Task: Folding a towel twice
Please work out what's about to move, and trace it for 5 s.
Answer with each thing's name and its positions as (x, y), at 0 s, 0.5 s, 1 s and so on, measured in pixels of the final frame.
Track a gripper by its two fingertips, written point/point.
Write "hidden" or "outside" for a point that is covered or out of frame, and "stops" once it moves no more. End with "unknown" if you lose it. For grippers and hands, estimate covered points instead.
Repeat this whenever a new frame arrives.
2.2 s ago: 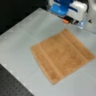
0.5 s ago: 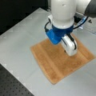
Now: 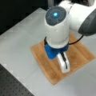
gripper: (58, 53)/(63, 66) (56, 63)/(59, 76) (56, 67)/(58, 81) (56, 70)/(58, 84) (55, 72)/(56, 86) (54, 73)/(55, 87) (54, 73)/(54, 87) (54, 73)/(54, 87) (53, 74)/(53, 87) (54, 78)/(54, 86) (54, 81)/(54, 81)

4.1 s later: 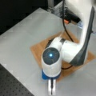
brown towel: (62, 55) (62, 55) (62, 55) (62, 55) (63, 55) (65, 54) (67, 52) (69, 50) (70, 49) (72, 48) (73, 47)
gripper: (53, 74)/(53, 87) (54, 79)/(54, 84) (55, 80)/(55, 81) (56, 76)/(56, 77) (58, 76)/(58, 77) (74, 70)/(74, 70) (80, 60)/(80, 60) (83, 54)/(83, 54) (87, 51)/(87, 51) (93, 44)/(93, 45) outside

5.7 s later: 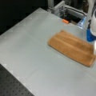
gripper: outside outside outside (94, 41)/outside (94, 49)/outside (89, 53)/(94, 65) (87, 55)/(94, 67) (86, 59)/(93, 71) (86, 60)/(92, 72) stops

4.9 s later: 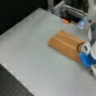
brown towel: (73, 48) (73, 48) (73, 48) (72, 48) (72, 46) (70, 44) (68, 42) (66, 41) (65, 40) (64, 39) (61, 39)
gripper: (86, 60)/(92, 72) (86, 61)/(91, 70) (87, 64)/(88, 66) (88, 62)/(88, 62) (86, 54)/(86, 55) (78, 49)/(79, 49) (69, 42)/(69, 42) (62, 39)/(63, 39) (59, 39)/(59, 39) (53, 38)/(54, 38) (49, 40)/(50, 40)

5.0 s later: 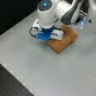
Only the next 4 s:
brown towel: (61, 39) (60, 39) (60, 39) (61, 39) (62, 40) stops
gripper: (49, 40)/(50, 40) (47, 41)/(48, 41) (47, 40)/(48, 40) (48, 40)/(48, 41) (45, 40)/(52, 42) (44, 38)/(54, 40) (43, 34)/(53, 37) (44, 30)/(54, 33) (49, 25)/(60, 28)

